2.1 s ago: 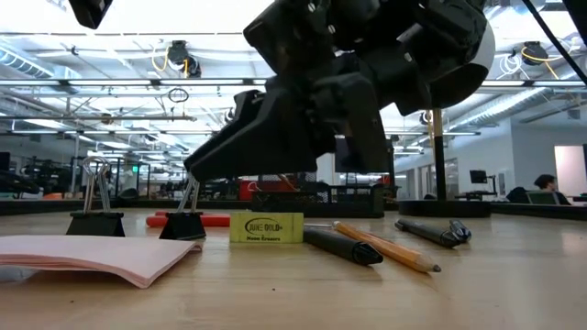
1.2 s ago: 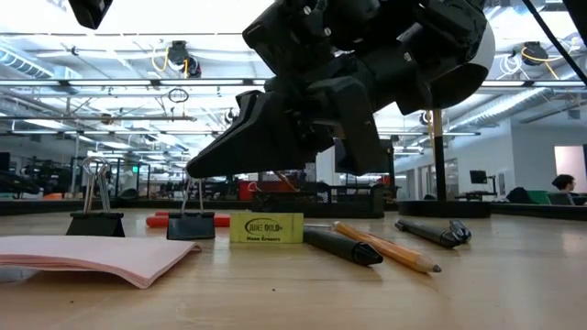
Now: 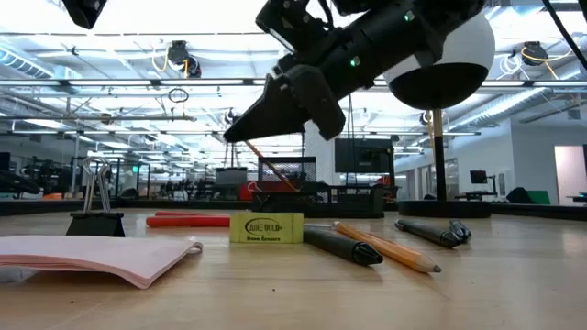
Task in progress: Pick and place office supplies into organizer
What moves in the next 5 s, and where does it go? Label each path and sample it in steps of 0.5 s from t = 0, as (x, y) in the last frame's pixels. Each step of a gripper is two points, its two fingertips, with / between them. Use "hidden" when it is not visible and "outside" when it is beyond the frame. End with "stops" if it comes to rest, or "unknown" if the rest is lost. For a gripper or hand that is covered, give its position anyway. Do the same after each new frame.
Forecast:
black binder clip: (231, 166) (248, 155) (260, 163) (271, 178) (279, 190) (280, 196) stops
robot's left gripper: outside outside outside outside outside outside outside (173, 27)/(166, 4) (141, 107)/(105, 88) (132, 143)/(99, 133) (124, 159)/(93, 154)
robot's right gripper: (228, 131)/(228, 131) (245, 128)/(246, 127) (256, 139)/(256, 139) (271, 155)/(272, 155) (279, 168)/(279, 168) (280, 168)/(283, 166) (277, 161)/(281, 158) (283, 61)/(286, 63) outside outside outside

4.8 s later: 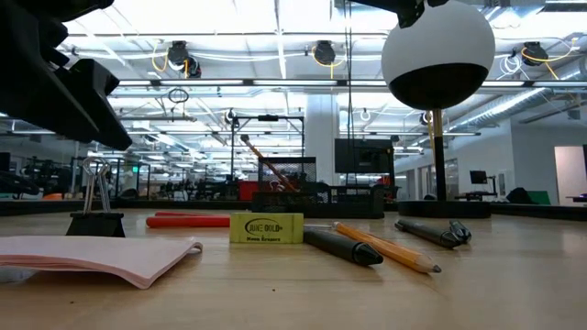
black binder clip: (96, 203) (99, 203) (100, 203) (101, 203) (102, 203) (116, 199) (169, 179) (177, 215) (176, 225) stops
robot's left gripper: (129, 147)/(96, 139) (124, 170)/(97, 165) (127, 182)/(101, 173) (132, 219)/(106, 216) (129, 210)/(118, 208) (135, 204)/(134, 204) (187, 169)/(186, 169) (241, 153)/(241, 152) (245, 151)/(245, 151) (192, 198)/(193, 184) (174, 209)/(166, 198)

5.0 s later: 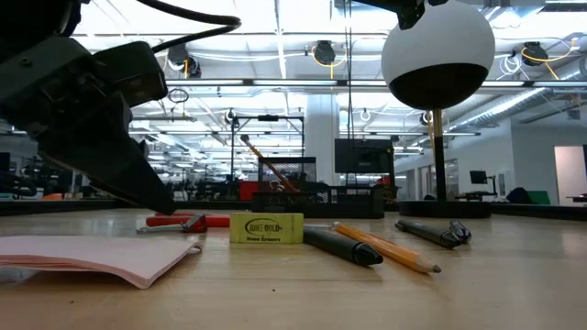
black binder clip: (176, 225) (176, 225) (178, 225) (179, 225) (180, 226) (183, 226) (195, 219) (236, 194) (260, 174) (274, 159) (275, 161)
robot's left gripper: (174, 209)/(166, 198) (180, 220)/(178, 217) (198, 249)/(196, 250) (189, 256)/(182, 261) (191, 253)/(187, 256) (212, 233)/(209, 231) (232, 218)/(231, 214) (262, 190)/(265, 182) (282, 171)/(290, 163) (289, 152)/(296, 142) (282, 157)/(290, 148)

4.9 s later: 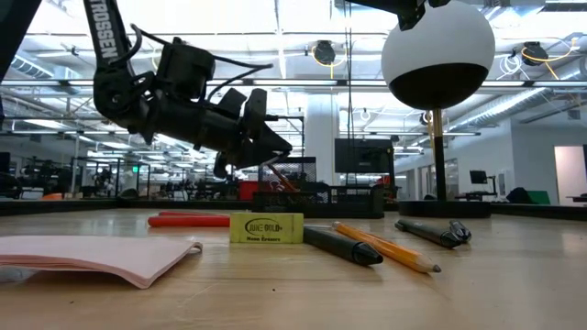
black binder clip: (275, 158) (272, 177) (270, 196) (269, 204) (269, 204) (269, 204) (269, 204) (269, 204) (269, 204) (269, 204) hidden
yellow eraser: (266, 227) (266, 227) (266, 227) (266, 227) (266, 227) (266, 227) (267, 231) (268, 236) (269, 240) (256, 241) (244, 242)
black stylus: (339, 246) (339, 246) (339, 246) (339, 246) (339, 246) (339, 246) (336, 246) (332, 246) stops
robot's left gripper: (283, 157)/(291, 148) (280, 159)/(290, 147) (291, 153)/(297, 141) (300, 148)/(303, 129) (298, 123)/(301, 105) (237, 87)/(239, 73) (208, 63)/(210, 51) stops
robot's right gripper: outside outside outside (328, 43)/(326, 51) (327, 71)/(321, 80) (299, 128)/(294, 133) (243, 170)/(245, 172) (251, 217)/(253, 214) (261, 232)/(260, 227) (276, 289)/(273, 278) (254, 268)/(253, 261)

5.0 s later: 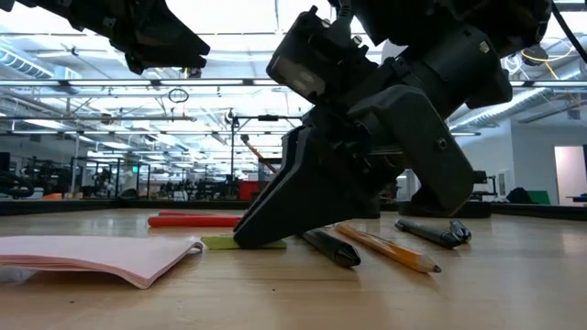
yellow eraser: (243, 242) (241, 223) (242, 193) (253, 149) (275, 133) (293, 162) (294, 165) (293, 173) (296, 193) (297, 202) (297, 202)
robot's right gripper: (253, 263)/(252, 257) (238, 215)/(238, 212) (232, 176)/(233, 175) (254, 137)/(256, 136) (272, 125)/(275, 124) (298, 161)/(301, 160) (299, 164)/(301, 163) (297, 164)/(299, 163) (296, 176)/(296, 176) (282, 171)/(282, 171) (262, 138)/(262, 138)

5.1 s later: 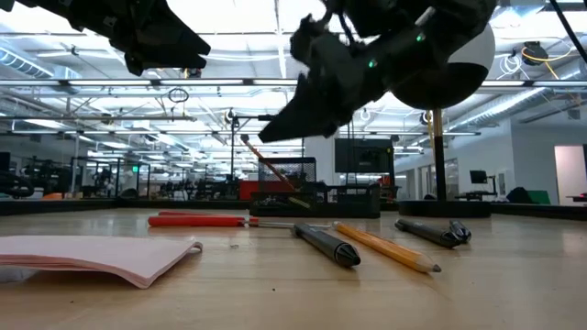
orange pencil: (386, 247) (386, 247) (386, 247) (386, 247) (389, 247) (396, 247) (406, 245) (427, 233) (427, 231) (427, 233) (435, 236)
black pen: (428, 233) (428, 233) (428, 233) (428, 233) (428, 233) (428, 233) (430, 232) (439, 227) stops
black pen: (460, 231) (460, 231) (460, 231) (460, 231) (460, 231) (460, 231) (470, 230) (522, 226) (542, 223) (548, 222) (550, 222)
robot's left gripper: (207, 63)/(210, 50) (211, 50)/(215, 34) (210, 53)/(214, 37) (210, 53)/(214, 37) (210, 53)/(214, 37) (211, 52)/(215, 34) (211, 53)/(214, 35) stops
robot's right gripper: (259, 132)/(260, 133) (237, 100)/(244, 119) (307, 182)/(313, 194) (326, 180)/(332, 190) (328, 185)/(341, 193) (324, 220)/(339, 225) (346, 242)/(353, 242) (364, 252)/(363, 251) (350, 243)/(350, 242) (324, 203)/(324, 203) (328, 185)/(328, 186)

